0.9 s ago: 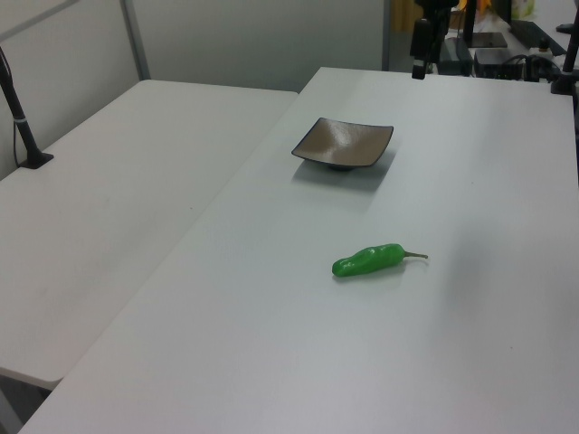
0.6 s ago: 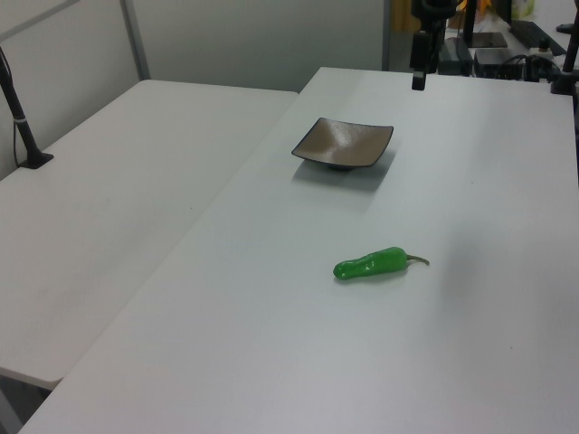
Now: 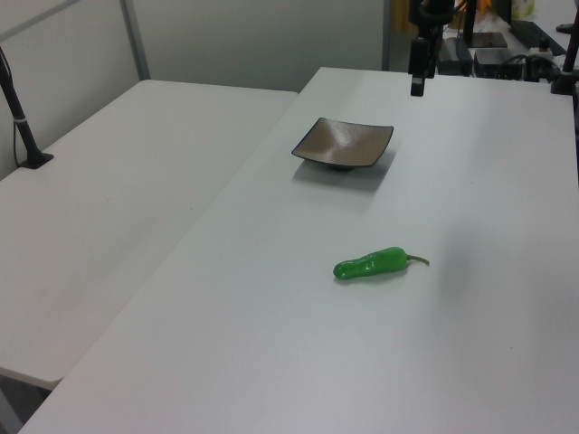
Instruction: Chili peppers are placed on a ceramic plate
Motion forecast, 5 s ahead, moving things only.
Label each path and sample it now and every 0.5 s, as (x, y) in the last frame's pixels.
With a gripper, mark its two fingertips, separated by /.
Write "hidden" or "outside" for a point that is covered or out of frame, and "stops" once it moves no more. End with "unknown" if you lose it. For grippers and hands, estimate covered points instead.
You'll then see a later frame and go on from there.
green chili pepper: (375, 263) (375, 263) (375, 263) (375, 263) (375, 263) (375, 263) (375, 263) (373, 264) (367, 247) (354, 184) (363, 121)
gripper: (420, 86)/(411, 103) (412, 99)/(417, 117) (400, 152)/(411, 174) (387, 199)/(398, 223) (375, 232)/(388, 257) (366, 257)/(377, 284) (368, 266)/(380, 291) (373, 281)/(378, 293) (366, 272)/(371, 284) (350, 200)/(352, 209) (360, 132)/(360, 141)

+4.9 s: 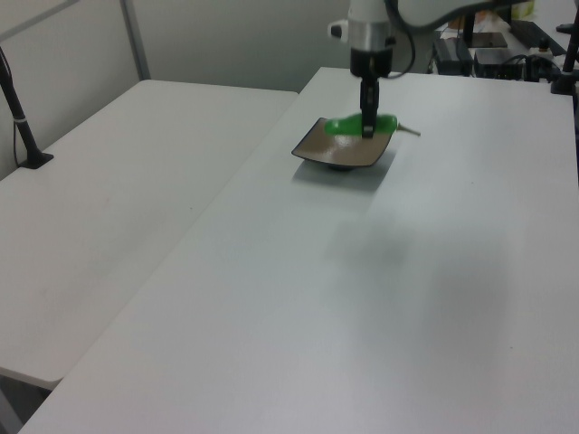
green chili pepper: (364, 125) (360, 99) (349, 100) (338, 118) (335, 133) (336, 138) stops
gripper: (359, 140)/(360, 149) (355, 112)/(353, 120) (340, 113)/(337, 121) (329, 133)/(326, 142) (327, 146)/(323, 155) (327, 151)/(324, 160) (328, 154)/(325, 163) (328, 151)/(323, 166) (328, 118)/(320, 138) (404, 55)/(394, 71) (429, 72)/(422, 89)

